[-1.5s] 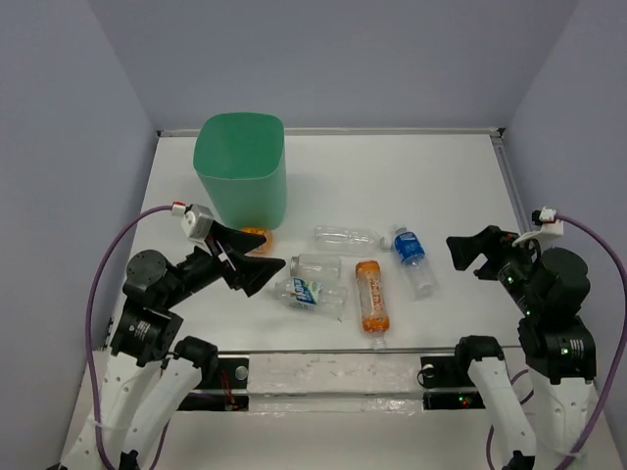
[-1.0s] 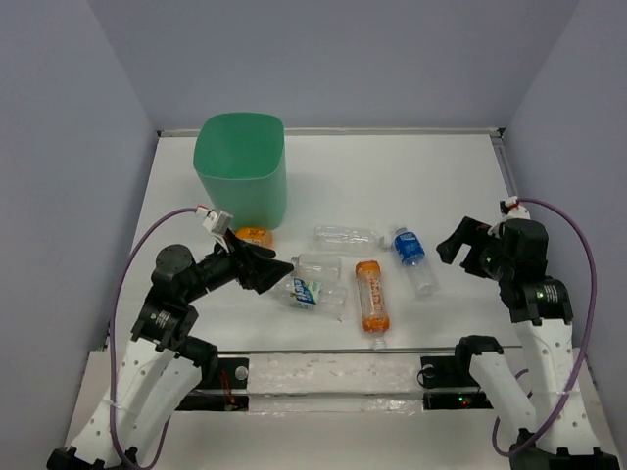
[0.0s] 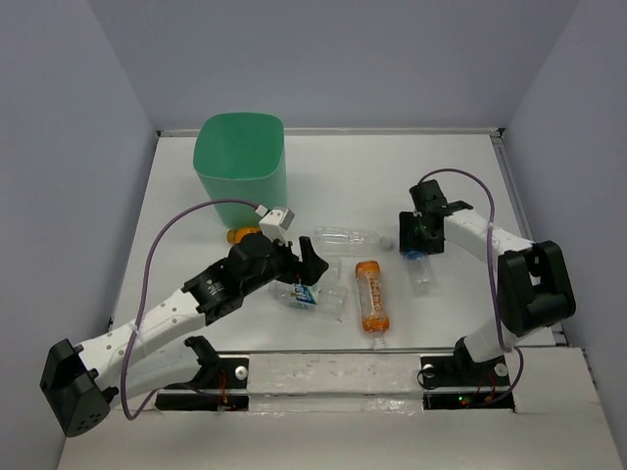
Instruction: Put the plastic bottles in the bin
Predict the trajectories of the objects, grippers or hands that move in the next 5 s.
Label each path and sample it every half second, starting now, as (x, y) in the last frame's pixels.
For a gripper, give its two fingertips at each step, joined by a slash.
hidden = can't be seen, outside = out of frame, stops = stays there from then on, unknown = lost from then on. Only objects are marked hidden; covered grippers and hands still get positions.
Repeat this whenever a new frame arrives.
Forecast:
blue-label water bottle: (416, 259) (327, 182) (238, 105) (228, 169) (240, 177) stops
tall orange-label bottle: (372, 302) (372, 302) (372, 302) (372, 302) (372, 302) (373, 302) (373, 303) (374, 304) (375, 282) (333, 181) (248, 106)
robot's left gripper: (299, 257)/(327, 264) (287, 257)/(314, 263) (222, 253)/(248, 250) (253, 256)/(282, 255) (338, 273)/(371, 282) (358, 280)/(391, 287) (355, 280)/(388, 286) (368, 279)/(388, 282) (379, 272)/(400, 277) (298, 131)/(321, 126) (197, 76)/(219, 63)
robot's right gripper: (405, 252)/(426, 253) (354, 162)/(377, 159) (225, 104)/(245, 97) (224, 137)/(253, 124) (403, 201)/(428, 199) (429, 255)/(454, 255) (434, 263)/(457, 261) (438, 263)/(461, 260) (468, 258)/(490, 255) (424, 258)/(449, 254) (408, 260)/(431, 254)

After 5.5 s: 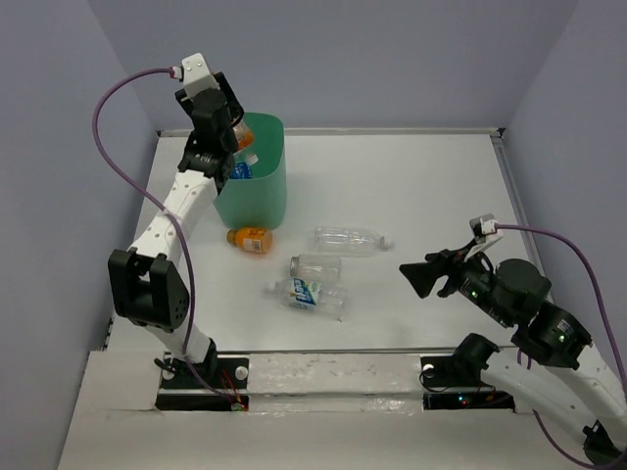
tall orange-label bottle: (232, 120) (242, 172) (244, 185) stops
clear unlabelled bottle: (351, 241) (351, 241) (351, 241) (351, 241) (351, 241) (351, 241) (351, 241) (356, 242) (361, 230) (360, 225) (324, 184)
robot's left gripper: (202, 99)/(223, 90) (189, 106)/(222, 92) (193, 114)/(226, 98) (185, 211)/(212, 194) (183, 263)/(207, 241) (207, 277)/(229, 252) (224, 267)/(243, 242) (233, 257)/(249, 232) (240, 254)/(253, 229) (243, 251)/(255, 229) (239, 248)/(248, 232)
robot's right gripper: (399, 264)/(423, 255) (385, 265)/(409, 254) (381, 262)/(389, 258) (358, 246)/(375, 237) (353, 245)/(374, 230) (341, 246)/(358, 228) (337, 247)/(352, 227) (341, 248)/(352, 231) (349, 237)/(360, 222) (349, 231)/(361, 216) (338, 202)/(349, 184)

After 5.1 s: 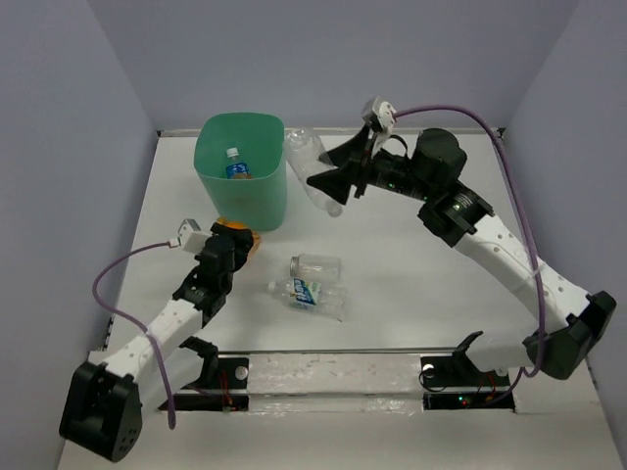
small orange juice bottle: (238, 235) (197, 202) (184, 141) (230, 124) (250, 157) stops
clear unlabelled bottle: (312, 170) (240, 110) (251, 165) (257, 171) stops
clear bottle with green-blue label: (310, 295) (310, 295) (310, 295) (310, 295) (310, 295) (310, 295) (310, 295) (310, 294) (311, 292) (305, 292) (298, 282)
short clear plastic jar: (315, 267) (315, 267) (315, 267) (315, 267) (315, 267) (315, 269) (306, 260) (318, 264) (319, 265) (318, 265) (325, 258)
robot's left gripper: (236, 246)/(246, 230) (198, 215)/(211, 201) (184, 151)/(203, 136) (221, 139)/(243, 129) (212, 153)/(246, 138) (236, 241)/(265, 232) (263, 308)/(286, 293) (284, 299)/(306, 282) (286, 290)/(308, 273) (283, 287)/(302, 273) (264, 283)/(285, 270)
robot's right gripper: (309, 177)/(319, 157) (232, 110)/(244, 97) (251, 140)/(270, 126) (333, 202)/(335, 200) (319, 270)/(336, 250) (308, 277)/(322, 256) (303, 253)/(307, 248) (319, 256)/(321, 254) (322, 249)/(327, 244) (306, 269)/(323, 250) (312, 263)/(329, 246)

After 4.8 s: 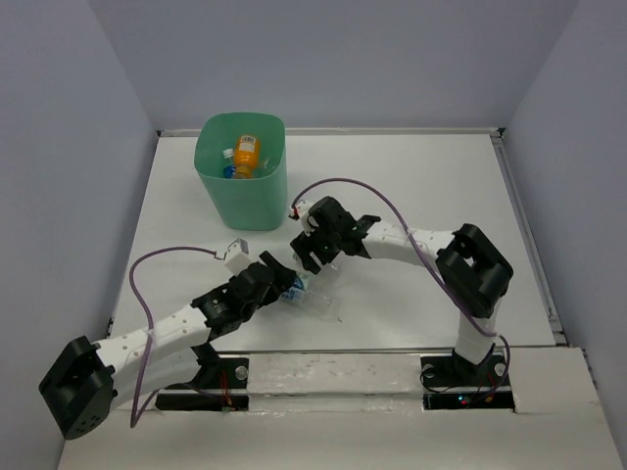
clear bottle with green-blue label: (300, 292) (295, 272) (270, 186) (242, 144) (232, 147) (230, 159) stops
short clear plastic jar: (316, 263) (334, 252) (349, 242) (353, 240) (345, 234) (330, 221) (299, 177) (264, 142) (253, 133) stops
robot's left gripper: (272, 286)/(292, 272) (263, 272)/(285, 259) (250, 190)/(276, 176) (191, 130)/(218, 111) (192, 139)/(220, 122) (193, 133)/(227, 115) (184, 146)/(219, 133) (179, 176)/(215, 171) (179, 180)/(214, 174) (177, 180)/(213, 174) (196, 187)/(229, 187)
robot's right gripper: (305, 267)/(321, 250) (319, 252)/(338, 235) (337, 242)/(359, 226) (340, 242)/(361, 226) (330, 240)/(350, 222) (317, 226)/(336, 208) (284, 182)/(305, 166) (241, 121)/(264, 103) (239, 138)/(259, 118) (249, 136)/(276, 109) (348, 233)/(370, 204)

